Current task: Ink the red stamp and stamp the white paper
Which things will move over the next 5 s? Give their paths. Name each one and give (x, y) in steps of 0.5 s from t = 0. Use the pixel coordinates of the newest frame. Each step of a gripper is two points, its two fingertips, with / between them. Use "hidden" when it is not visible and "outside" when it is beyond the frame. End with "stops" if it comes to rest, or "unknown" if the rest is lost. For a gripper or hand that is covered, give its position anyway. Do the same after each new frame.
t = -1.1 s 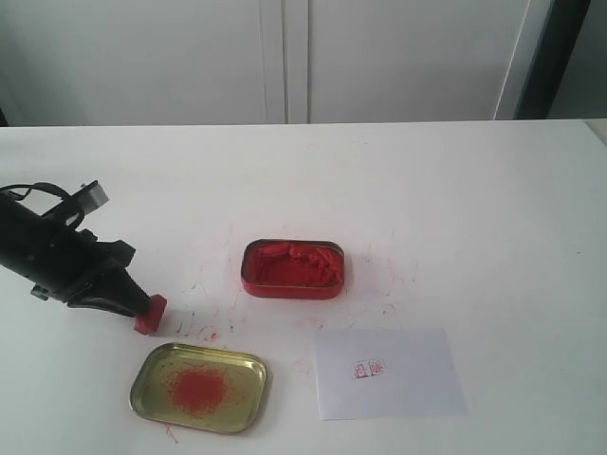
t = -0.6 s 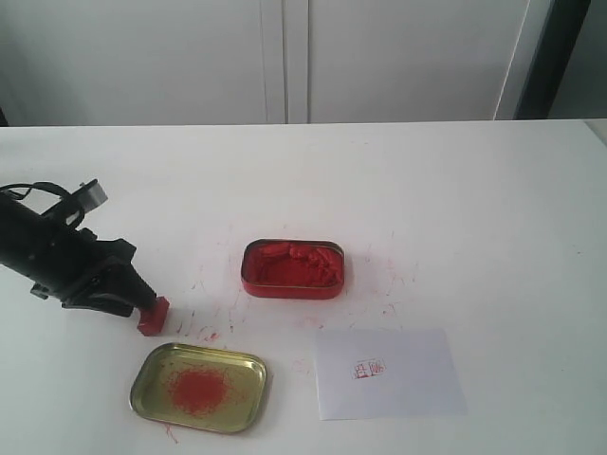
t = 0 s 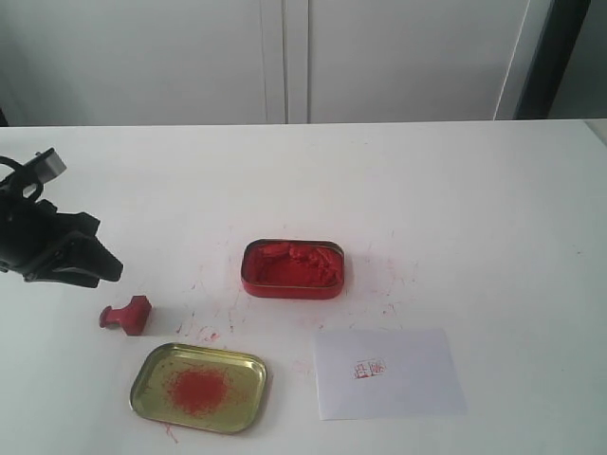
robot's left gripper: (95, 284)/(123, 272) (104, 279)/(113, 275) (115, 263)/(118, 263) (40, 275)/(44, 275) (44, 302)/(49, 302) (9, 296)/(14, 296) outside outside outside outside outside

